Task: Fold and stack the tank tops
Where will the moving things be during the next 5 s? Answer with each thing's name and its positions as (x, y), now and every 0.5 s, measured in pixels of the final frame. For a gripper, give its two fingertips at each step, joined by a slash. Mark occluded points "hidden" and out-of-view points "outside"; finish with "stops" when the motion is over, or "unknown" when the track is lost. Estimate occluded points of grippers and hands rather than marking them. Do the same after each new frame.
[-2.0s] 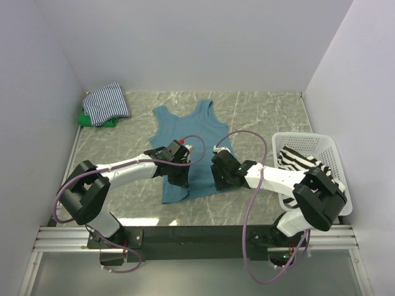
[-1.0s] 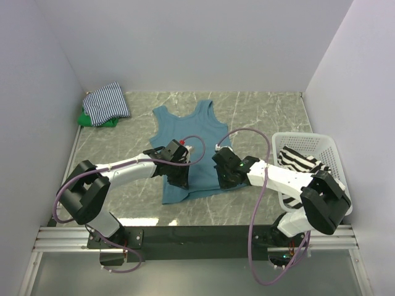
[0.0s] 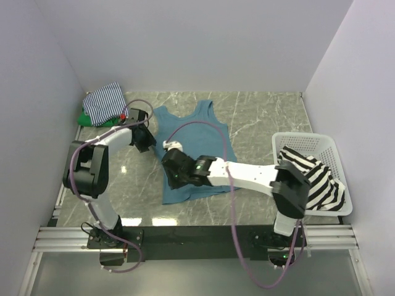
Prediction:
teal tank top: (194, 152) (194, 152) (194, 152) (194, 152) (192, 155) (190, 160) (189, 160) (188, 160) (190, 160) (194, 160) (196, 160)
robot's left gripper: (149, 149)/(155, 145) (150, 142)/(152, 140) (152, 140)/(152, 140) (152, 140)/(152, 140) (151, 141)/(151, 141) (149, 144)/(149, 144) (149, 144)/(149, 144) (145, 142)/(145, 142) (144, 147)/(144, 147) (163, 134)/(163, 134) (175, 135)/(175, 135)
robot's right gripper: (170, 183)/(174, 182) (159, 197)/(164, 194) (155, 198)/(161, 195) (161, 198)/(161, 198) (157, 206)/(157, 206) (154, 216)/(154, 216) (158, 213)/(158, 213) (156, 211)/(156, 211) (159, 209)/(159, 209) (173, 198)/(173, 198) (185, 201)/(185, 201)

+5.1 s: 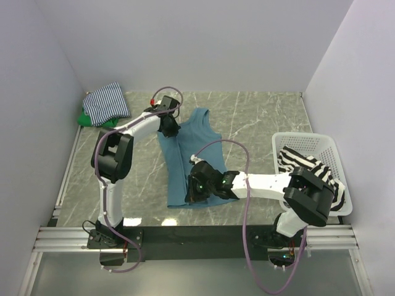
teal tank top: (197, 160) (198, 160) (199, 160) (200, 160) (202, 161) (206, 161) stops
robot's left gripper: (176, 135)/(176, 135) (179, 138)/(179, 138) (182, 139)/(183, 139) (184, 139)/(184, 139) (187, 141)/(188, 140) (191, 141)/(195, 140) (179, 128)/(186, 124) (163, 125)/(169, 121) (154, 120)/(159, 115) (156, 125)/(162, 120) (160, 123)/(164, 119)
robot's right gripper: (186, 200)/(186, 200) (190, 204)/(190, 204) (193, 205)/(193, 205) (196, 205)/(196, 205) (199, 208)/(199, 208) (202, 210)/(202, 210) (199, 207)/(206, 206) (195, 191)/(200, 191) (197, 197)/(198, 197) stops

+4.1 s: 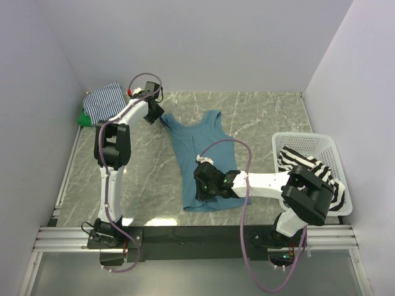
teal tank top: (207, 162) (207, 162) (207, 162) (207, 162) (207, 162) (207, 162) (206, 165) (201, 171) stops
robot's left gripper: (154, 122)/(159, 117) (158, 124)/(163, 119) (161, 123)/(164, 120) (165, 118)/(165, 118) (173, 113)/(173, 113) (174, 116)/(174, 116) (175, 117)/(175, 117) (173, 119)/(175, 118) (171, 111)/(180, 107) (206, 103)/(215, 101) (228, 145)/(238, 146)
robot's right gripper: (197, 197)/(197, 196) (197, 196)/(197, 196) (197, 196)/(197, 196) (197, 195)/(197, 195) (197, 195)/(197, 195) (198, 199)/(198, 199) (192, 206)/(192, 206) (182, 213)/(182, 213) (187, 194)/(194, 193) (227, 194)/(233, 196) (237, 203)/(242, 206)

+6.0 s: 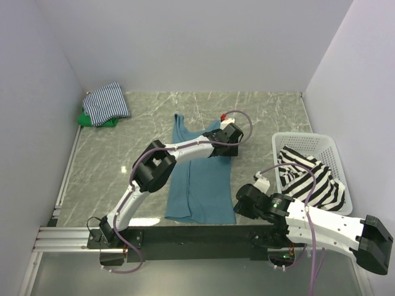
robot's left gripper: (226, 152)/(235, 153) (228, 145)/(237, 145) (228, 151)/(236, 151) (229, 154)/(233, 154) (232, 154)/(232, 154) (232, 154)/(232, 154) (233, 153)/(233, 153) (233, 153)/(233, 153) (223, 146)/(223, 146) (210, 145)/(210, 145) (202, 146)/(202, 146)
robot's right gripper: (235, 208)/(240, 211) (235, 208)/(240, 211) (235, 209)/(240, 211) (234, 209)/(240, 211) (230, 210)/(236, 212) (231, 214)/(237, 216) (230, 218)/(236, 219) (235, 218)/(235, 218) (227, 210)/(227, 210) (211, 207)/(211, 207) (193, 209)/(193, 209)

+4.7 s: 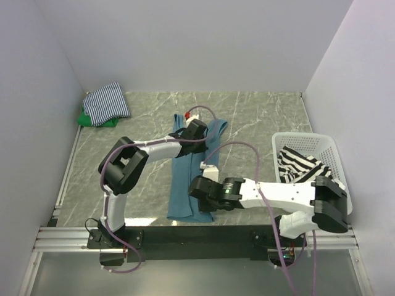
robot's left gripper: (206, 148)/(206, 148) (199, 146)/(199, 146) (197, 147)/(197, 147) (195, 146)/(200, 145) (192, 138)/(200, 135) (195, 165)/(196, 165) (203, 188)/(203, 188) (207, 191)/(207, 191) (209, 193)/(209, 193) stops
robot's right gripper: (200, 207)/(200, 207) (191, 210)/(191, 210) (191, 211)/(191, 211) (186, 209)/(193, 207) (217, 152)/(225, 154) (217, 114)/(224, 116) (218, 117)/(225, 119) (220, 119)/(223, 120) (220, 120)/(223, 120) (217, 118)/(220, 119) (214, 119)/(214, 119)

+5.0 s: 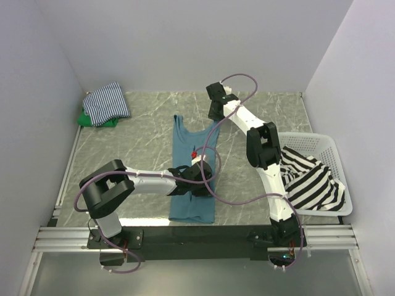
teal tank top: (194, 171) (195, 172) (196, 173) (196, 173) (196, 173) (196, 173) (196, 173) (196, 173) (197, 176) (197, 170) (197, 161)
robot's left gripper: (212, 194)/(212, 194) (214, 195)/(214, 195) (216, 196)/(216, 196) (204, 169)/(212, 168) (168, 198)/(170, 197) (166, 213)/(174, 209) (170, 217)/(180, 213) (176, 219)/(178, 218) (175, 220)/(175, 220) (176, 212)/(176, 212) (181, 173)/(181, 173)
robot's right gripper: (214, 120)/(214, 120) (210, 116)/(210, 116) (207, 119)/(209, 120) (216, 95)/(224, 98) (216, 172)/(224, 173) (215, 209)/(223, 210) (212, 219)/(221, 220) (212, 221)/(217, 222) (221, 223)/(221, 223) (218, 212)/(218, 212) (215, 172)/(215, 172)

